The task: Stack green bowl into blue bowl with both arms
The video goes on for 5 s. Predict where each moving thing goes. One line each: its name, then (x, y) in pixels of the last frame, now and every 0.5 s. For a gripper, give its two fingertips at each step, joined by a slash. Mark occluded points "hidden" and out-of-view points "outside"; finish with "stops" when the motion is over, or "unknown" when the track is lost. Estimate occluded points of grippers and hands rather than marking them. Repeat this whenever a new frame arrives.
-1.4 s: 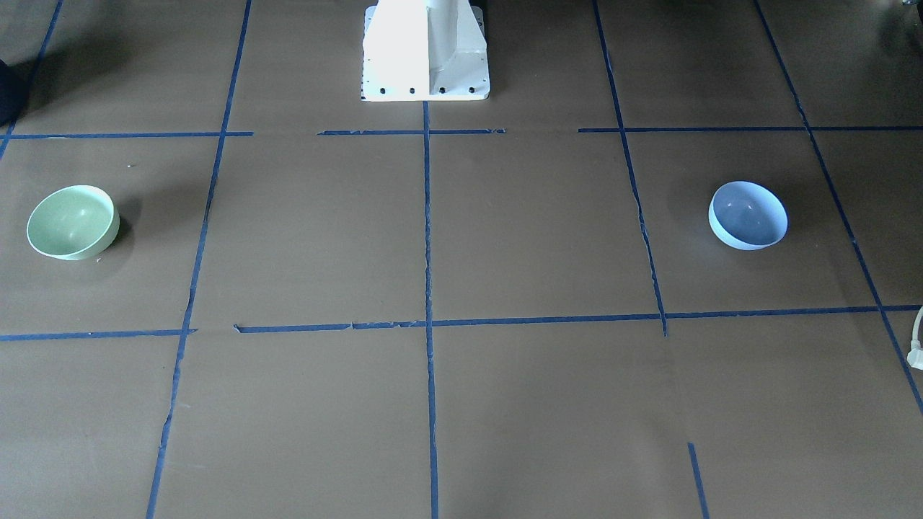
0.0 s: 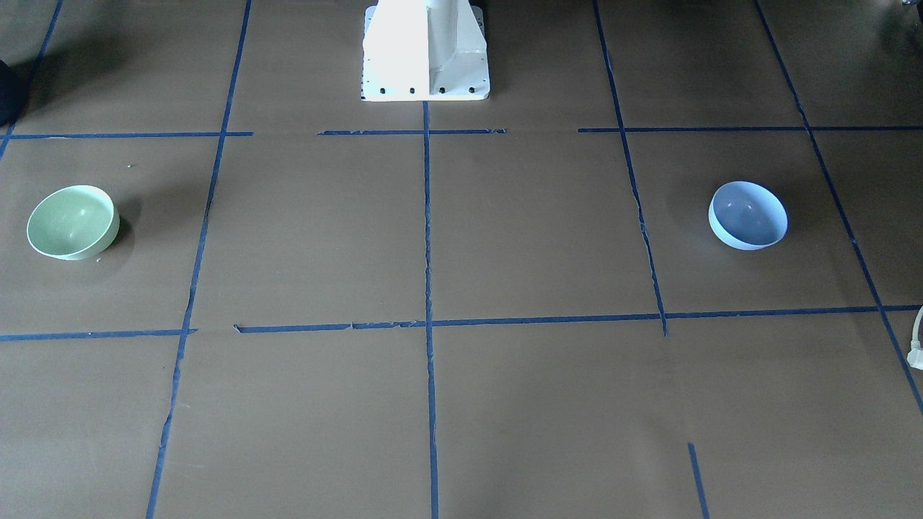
blue bowl: (747, 216) (747, 216) (747, 216) (734, 220) (705, 229) (675, 238) (578, 232) (509, 219) (441, 206) (420, 202) (419, 203)
robot's left gripper: outside outside/(910, 127) (889, 180)/(845, 175) (814, 214)/(775, 213) (784, 221)/(752, 221) (717, 241)/(715, 241) (540, 228)/(537, 228) (461, 213)/(459, 213) (452, 205)/(450, 205) (466, 203)/(442, 203) (511, 183)/(461, 181)

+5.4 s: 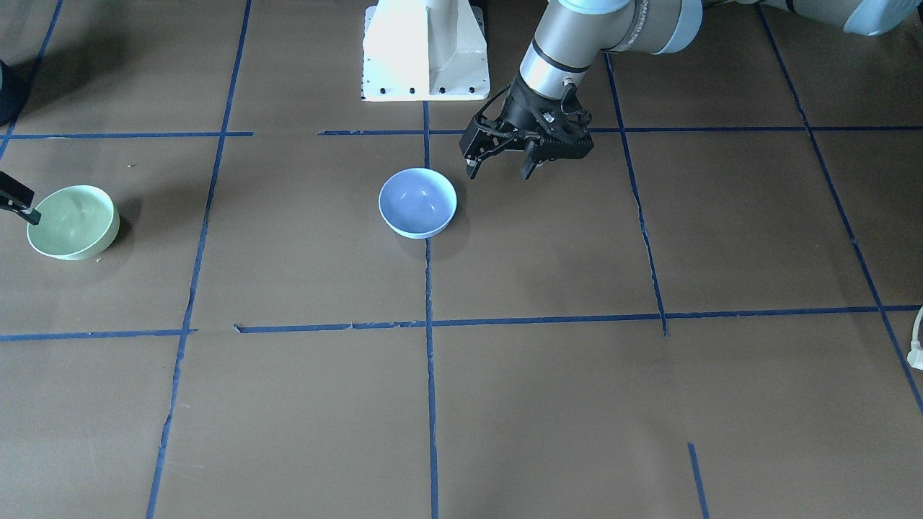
green bowl: (74, 222) (96, 216) (119, 210) (161, 202) (318, 180) (410, 171) (413, 180) (417, 189) (414, 194) (408, 196) (407, 196)
robot's left gripper: (518, 178)/(468, 177) (518, 176)/(467, 175) (516, 173)/(465, 170) (521, 157)/(470, 151) (574, 145)/(525, 140) (591, 145)/(543, 141) (591, 145)/(543, 142) (590, 144)/(542, 141) (590, 144)/(542, 141) (606, 147)/(558, 145) (701, 146)/(649, 142)
robot's right gripper: (40, 221)/outside (61, 232)/(15, 237) (61, 243)/(54, 244) (142, 212)/(138, 213) (326, 181)/(324, 181) (395, 179)/(392, 179) (397, 190)/(394, 190) (392, 196)/(389, 196) (396, 196)/(380, 195) (397, 173)/(352, 173) (263, 181)/(216, 180)

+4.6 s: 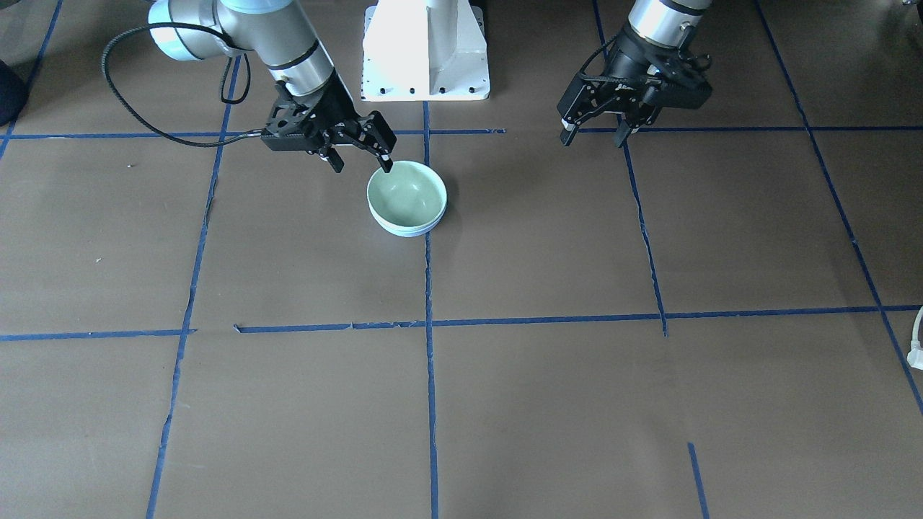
robot's left gripper: (613, 147)/(565, 145) (721, 145)/(668, 141) (898, 140)/(838, 129) outside/(920, 123) outside/(921, 128) outside/(920, 125) outside/(918, 118) outside/(916, 116) stops
robot's right gripper: (388, 169)/(343, 170) (234, 183)/(186, 183) (11, 190)/outside outside outside outside stops

